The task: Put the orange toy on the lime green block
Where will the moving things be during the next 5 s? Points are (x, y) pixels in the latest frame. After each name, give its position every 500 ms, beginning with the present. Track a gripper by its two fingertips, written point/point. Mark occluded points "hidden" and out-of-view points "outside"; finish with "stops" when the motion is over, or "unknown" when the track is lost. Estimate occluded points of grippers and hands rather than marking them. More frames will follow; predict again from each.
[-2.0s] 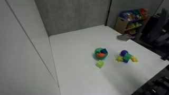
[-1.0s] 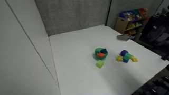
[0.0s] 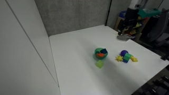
orange toy: (100, 55) (100, 55) (100, 55) (100, 55) (100, 55) (100, 55) (100, 55) (100, 55) (100, 53) (99, 50) (98, 47)
gripper: (128, 33)/(120, 35) (118, 41)/(110, 43) (113, 46)/(106, 47) (113, 47)/(105, 48) (110, 51)/(103, 52) (107, 52)/(100, 53) (106, 54)/(99, 54) (105, 54)/(99, 54) (103, 55)/(99, 55) (101, 53)/(98, 53) (101, 48)/(99, 47)

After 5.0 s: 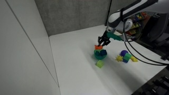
orange toy: (98, 47) (109, 45) (121, 47) (130, 50) (132, 52) (132, 53) (131, 53) (129, 54) stops
gripper: (101, 48)/(99, 47) (111, 44)/(108, 43) (125, 47)/(122, 47) (133, 49)/(131, 49) (135, 52)/(133, 52) (134, 52)/(132, 52) (134, 52)/(131, 52) (135, 50)/(128, 50) (131, 43)/(124, 43) (131, 37)/(124, 37) (134, 33)/(127, 34)

